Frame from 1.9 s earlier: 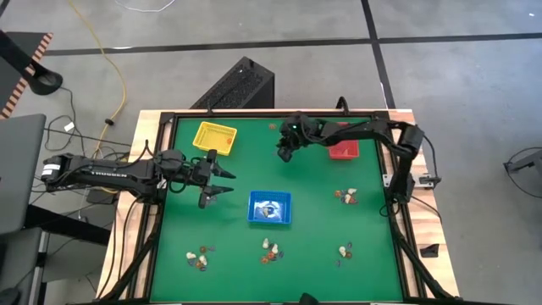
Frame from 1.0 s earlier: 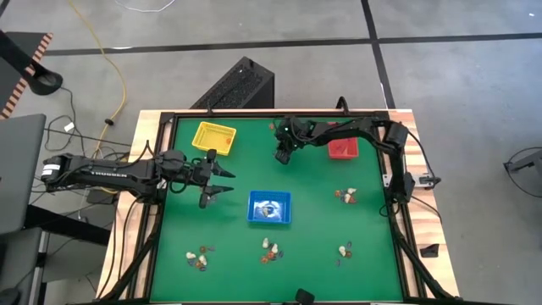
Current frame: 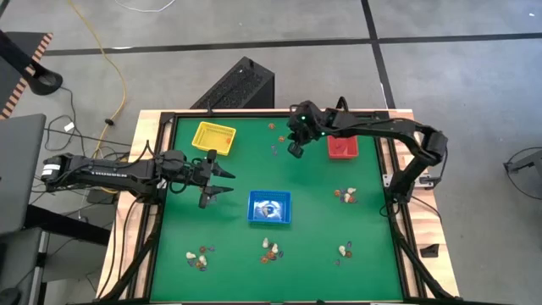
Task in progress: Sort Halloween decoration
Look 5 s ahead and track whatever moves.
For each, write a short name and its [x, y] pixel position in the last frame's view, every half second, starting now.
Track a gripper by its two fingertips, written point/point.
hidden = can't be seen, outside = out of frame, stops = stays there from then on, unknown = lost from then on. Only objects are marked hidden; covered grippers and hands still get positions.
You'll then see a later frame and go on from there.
purple spider ring: [274, 147] [274, 147] hidden hidden hidden hidden hidden hidden [339, 145] stops
robot's right gripper: [288, 138]/[288, 137] [276, 147]/[278, 145] [268, 148]/[271, 141] [270, 147]/[273, 141] [272, 145]/[273, 144] [285, 141]/[285, 140] [330, 132]/[330, 132] [338, 137]/[342, 135] [321, 172]/[326, 169] [337, 201]/[343, 199] [339, 197]/[345, 194]

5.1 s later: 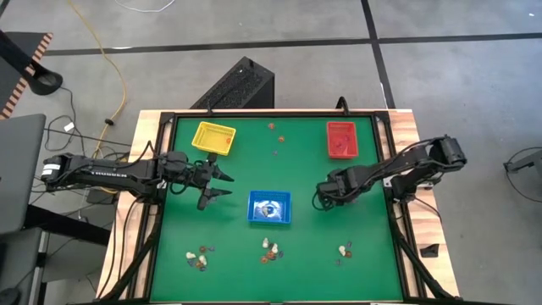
purple spider ring: [212, 248] [212, 248] [212, 248] [212, 248] [212, 248] [212, 248] [212, 248] [212, 248] hidden hidden [245, 212]
robot's left gripper: [234, 181]/[232, 192] [234, 181]/[232, 192] [234, 181]/[232, 192] [234, 181]/[232, 192] [236, 181]/[234, 191] [225, 191]/[225, 200] [211, 230]/[207, 240] [215, 244]/[211, 254] [214, 248]/[212, 251] [217, 247]/[217, 247] [246, 212]/[246, 212]
robot's right gripper: [339, 198]/[345, 195] [340, 200]/[343, 198] [337, 198]/[338, 197] [339, 153]/[340, 153] [345, 136]/[348, 134] [324, 139]/[329, 134] [292, 163]/[295, 157] [291, 176]/[294, 170] stops

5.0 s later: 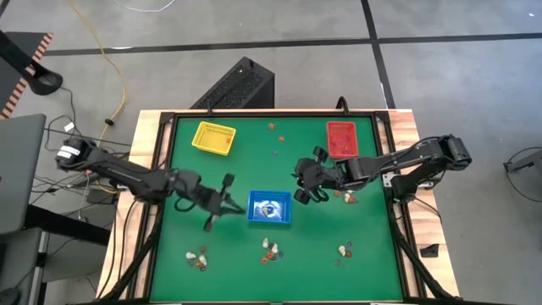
purple spider ring: [245, 212] [292, 170] [338, 147] hidden hidden [335, 152] stops
robot's left gripper: [246, 212]/[246, 212] [293, 168]/[293, 168] [339, 146]/[339, 146] [343, 140]/[344, 142] [313, 122]/[315, 129] [253, 117]/[255, 124] [245, 149]/[246, 157] [228, 150]/[229, 158] [228, 150]/[230, 159] [228, 151]/[230, 160] [226, 142]/[228, 150]
robot's right gripper: [293, 174]/[295, 168] [313, 165]/[317, 159] [337, 160]/[342, 155] [338, 160]/[343, 154] [337, 163]/[342, 158] [333, 186]/[337, 182] [340, 190]/[346, 187] [334, 194]/[340, 191] [335, 195]/[340, 192] [317, 194]/[320, 191] [264, 174]/[265, 170]

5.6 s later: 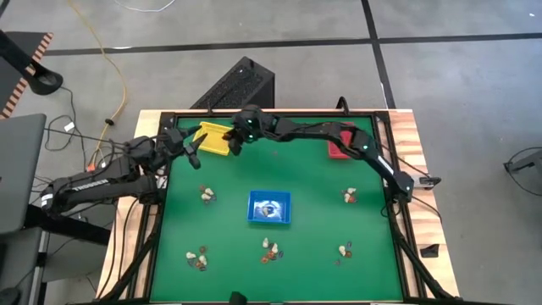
white ghost figurine: [209, 191] [209, 191] [209, 191] [209, 191] [209, 191] hidden hidden hidden [257, 200] [271, 202] [276, 208]
robot's left gripper: [202, 127]/[207, 134] [202, 127]/[207, 134] [213, 144]/[215, 152] [225, 166]/[224, 174] [218, 185]/[217, 192] [211, 188]/[211, 194] [210, 189]/[210, 196] [218, 190]/[218, 193] [266, 204]/[264, 207] [268, 196]/[265, 206] [262, 224]/[255, 232]
robot's right gripper: [223, 138]/[224, 136] [215, 141]/[219, 136] [251, 151]/[254, 145] [296, 176]/[298, 166] [301, 195]/[302, 186] stops

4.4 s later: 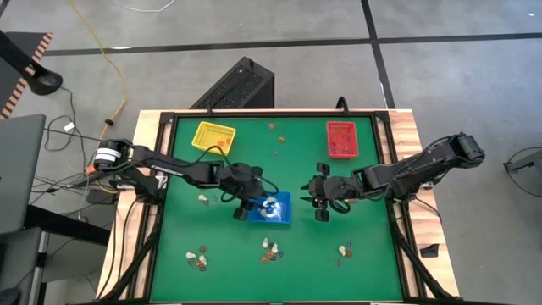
white ghost figurine: [270, 201] [275, 206] [276, 208] stops
white ghost figurine: [266, 243] [266, 243] [266, 243] [266, 243] hidden hidden hidden hidden [274, 222] [273, 207] [270, 204]
robot's left gripper: [268, 197]/[265, 207] [262, 218]/[255, 227] [265, 235]/[258, 243] [273, 242]/[266, 250] [271, 239]/[265, 247] [269, 239]/[264, 248] [269, 240]/[264, 248] [268, 243]/[265, 246] [278, 208]/[277, 212] [277, 196]/[275, 204] [270, 190]/[269, 201]
robot's right gripper: [301, 198]/[301, 189] [300, 199]/[301, 189] [300, 223]/[299, 214] [302, 238]/[300, 228] [308, 246]/[305, 236] stops

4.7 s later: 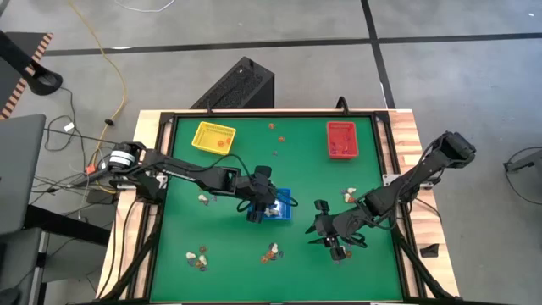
purple spider ring: [280, 254] [280, 254] [280, 254] [280, 254] [280, 254] [280, 255] [290, 248] [321, 185] hidden hidden hidden
robot's left gripper: [276, 193]/[274, 203] [267, 196]/[265, 205] [261, 195]/[260, 203] [254, 195]/[253, 203] stops
robot's right gripper: [309, 244]/[307, 234] [303, 246]/[300, 236] [291, 257]/[287, 247] [283, 256]/[280, 247] [281, 260]/[278, 251] [280, 256]/[280, 255] [290, 248]/[290, 247] [321, 182]/[321, 181] [339, 138]/[340, 138] [343, 137]/[345, 136] [342, 135]/[346, 132]

